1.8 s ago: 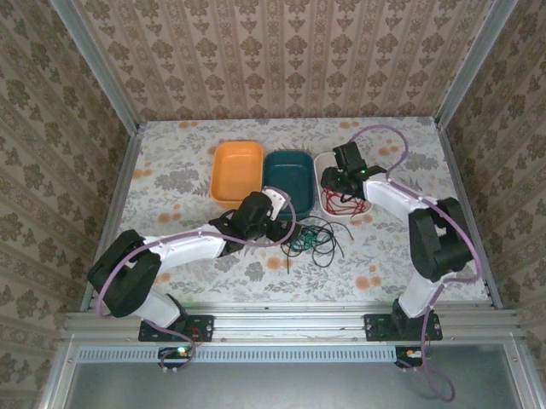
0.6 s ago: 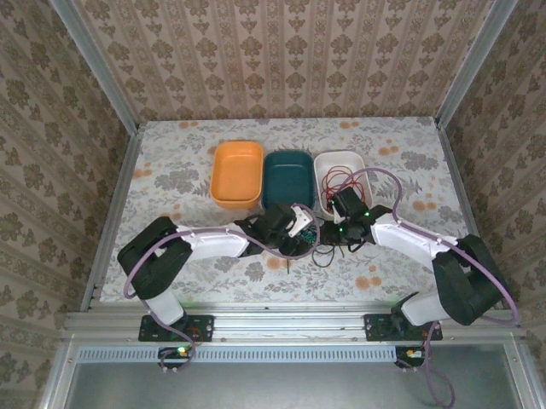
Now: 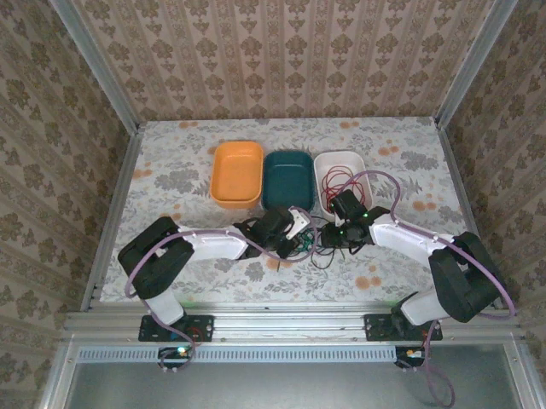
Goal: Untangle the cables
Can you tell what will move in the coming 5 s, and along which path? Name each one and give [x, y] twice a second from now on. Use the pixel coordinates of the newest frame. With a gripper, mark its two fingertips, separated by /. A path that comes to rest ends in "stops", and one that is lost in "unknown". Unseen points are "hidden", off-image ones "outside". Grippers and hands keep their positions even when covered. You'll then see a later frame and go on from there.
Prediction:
black cable: [318, 234] [316, 235] [315, 236] [315, 235] [328, 223] [341, 215] [331, 227] [328, 231] [328, 228] [323, 226] [316, 226]
black cable: [306, 245] [305, 246] [303, 247] [301, 245] [304, 239] [312, 234] [307, 239] [303, 241] [298, 242] [293, 242] [291, 242]
green cable: [305, 240] [302, 241] [300, 241] [299, 240] [308, 233] [319, 227] [318, 232] [314, 235] [308, 237] [299, 236] [293, 234]
robot's left gripper: [296, 239]/[296, 240] [282, 242]/[282, 243] [279, 243]/[279, 243] [278, 241]/[279, 242] [277, 242]/[277, 242] [279, 245]/[280, 246] [286, 227]/[301, 246] [308, 228]/[319, 244] [312, 241]/[312, 241] [287, 243]/[287, 243] [278, 241]/[278, 241]
robot's right gripper: [326, 242]/[338, 242] [331, 246]/[343, 245] [324, 258]/[335, 255] [335, 255]/[336, 255] [365, 203]/[366, 204] [368, 183]/[369, 183] [335, 212]/[335, 212] [341, 207]/[342, 207] [356, 204]/[357, 204] [390, 188]/[391, 188] [376, 175]/[387, 177]

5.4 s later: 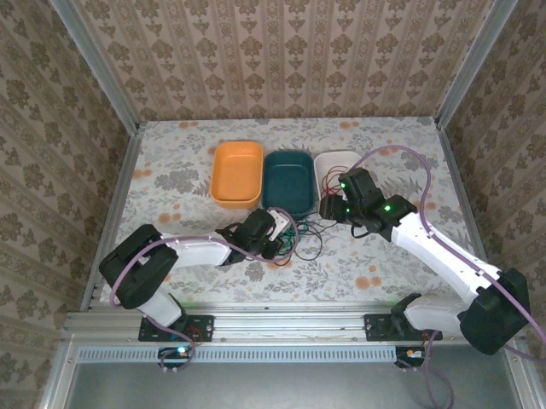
black cable: [312, 229] [312, 229] [316, 225] [327, 206] [343, 173] [354, 144] [344, 129] [334, 115] [317, 120] [288, 155] [287, 175]
black cable: [291, 242] [291, 242] [291, 242] [290, 242] [286, 241] [282, 240] [278, 240] [274, 239] stops
robot's left gripper: [278, 241]/[279, 241] [279, 241]/[279, 241] [279, 241]/[279, 241] [282, 239]/[282, 239] [281, 241]/[281, 241] [280, 240]/[280, 240] [280, 240]/[280, 240] [274, 235]/[280, 240] [215, 179]/[245, 179] [200, 204]/[231, 199] [203, 207]/[234, 203]
robot's right gripper: [325, 208]/[341, 210] [337, 208]/[355, 211] [339, 222]/[340, 222] [353, 175]/[354, 175] [397, 119]/[399, 119] [415, 80]/[416, 80] [451, 27]/[453, 27] [414, 20]/[417, 20] [329, 54]/[330, 54] [301, 118]/[302, 118] [294, 152]/[295, 152]

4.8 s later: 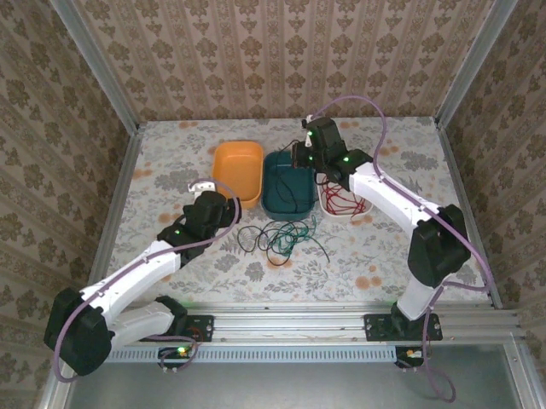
black cable: [286, 175] [288, 176] [280, 169] [286, 169] [288, 180] [288, 187] [288, 190] [288, 186] stops
black cable: [271, 239] [271, 239] [271, 239] [271, 239] [271, 239] [271, 239] [271, 239] [271, 239] [270, 230] [267, 207] [264, 185]
green cable: [293, 237] [293, 237] [293, 237] [293, 237] [293, 237] [293, 237] [293, 237] [293, 237] [292, 232] [287, 219] [282, 205]
robot's left gripper: [201, 206]/[231, 201] [206, 205]/[237, 201] [209, 204]/[239, 202] [211, 204]/[241, 202] [211, 203]/[241, 201] [212, 204]/[242, 202] [213, 204]/[243, 203] [219, 206]/[248, 207] [240, 235]/[263, 243] [249, 243]/[249, 243] [247, 176]/[247, 176]
robot's right gripper: [296, 151]/[297, 151] [295, 148]/[297, 149] [273, 142]/[274, 142] [281, 128]/[282, 128] [291, 151]/[292, 151] [296, 174]/[297, 174] [295, 188]/[297, 188] [298, 170]/[314, 172] [308, 171]/[324, 173] [309, 178]/[325, 180] [281, 227]/[293, 222]

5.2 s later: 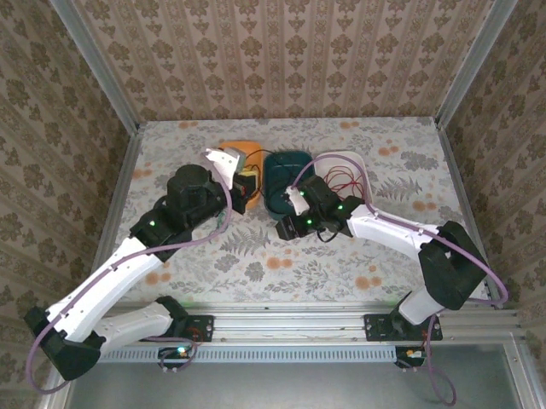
black cable: [263, 176] [268, 187] [272, 198] [277, 209] [277, 217] [278, 213] [279, 202] [281, 198] [287, 224] [291, 243] [291, 236]
green cable: [280, 200] [283, 209] [287, 218] [290, 227] [297, 234] [303, 230] [304, 216] [301, 210] [300, 231] [296, 250] [297, 244]
robot's left gripper: [255, 174]/[255, 174] [264, 184]/[264, 184] [271, 193]/[271, 193] [244, 193]/[244, 193] [228, 192]/[229, 192] [232, 195]/[233, 195] [219, 204]/[219, 204] [207, 217]/[207, 217] [194, 233]/[222, 231] [248, 216]/[271, 226] [261, 228]/[278, 238]
robot's right gripper: [279, 232]/[291, 227] [285, 222]/[297, 213] [291, 217]/[302, 211] [302, 226]/[303, 225] [316, 247]/[324, 245] [323, 238]/[324, 238] [330, 196]/[332, 195] [334, 191]/[336, 190] [310, 217]/[311, 216] [300, 229]/[301, 228] [301, 220]/[302, 219]

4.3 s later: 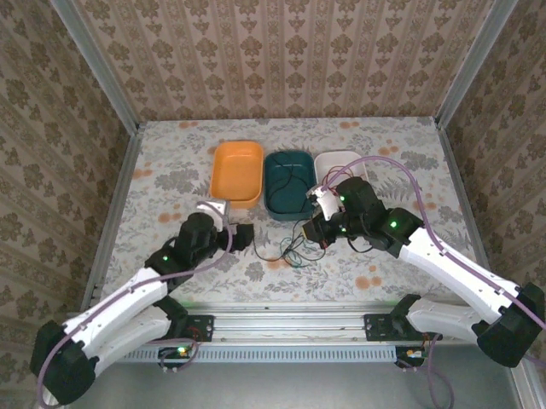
black cable: [291, 246] [291, 239] [291, 232] [288, 233] [281, 248] [281, 250] [285, 246] [300, 228] [321, 200] [339, 169] [307, 145]
green cable: [295, 252] [296, 246] [298, 240] [298, 241] [295, 250] [295, 251] [296, 249] [295, 244] [293, 240] [289, 242] [286, 245]
robot's left gripper: [222, 220]/[249, 225] [261, 226]/[278, 237] [259, 233]/[276, 242] [255, 224]/[273, 235] [263, 223]/[280, 231] [274, 234]/[287, 242] [282, 247]/[284, 248] [272, 239]/[272, 239] [267, 238]/[268, 238] [268, 238]/[268, 238] [262, 240]/[264, 241]
robot's right gripper: [302, 230]/[303, 229] [301, 227]/[302, 227] [305, 197]/[306, 195] [304, 208]/[305, 207] [303, 224]/[304, 223] [305, 223]/[306, 222] [307, 222]/[308, 221] [323, 210]/[324, 210] [360, 168]/[362, 167] [397, 128]/[399, 127] [330, 93]/[332, 92]

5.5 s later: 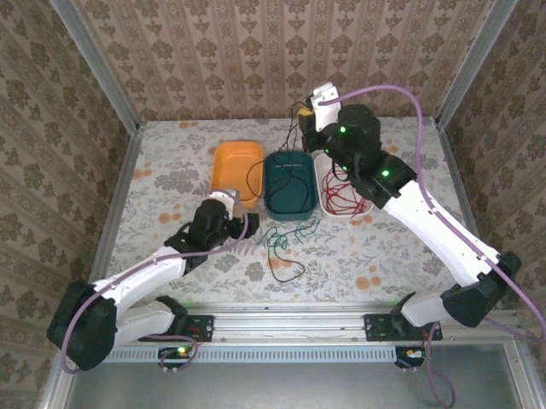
black cable: [279, 155] [302, 159] [290, 172] [288, 182] stops
robot's right gripper: [303, 111]/[305, 110] [327, 105]/[329, 105] [300, 132]/[301, 132] [299, 171]/[300, 170] [297, 196]/[299, 196] [304, 171]/[318, 169] [301, 188]/[303, 187] [278, 186]/[280, 186] [283, 193]/[296, 193] [278, 185]/[305, 184] [285, 178]/[310, 176]

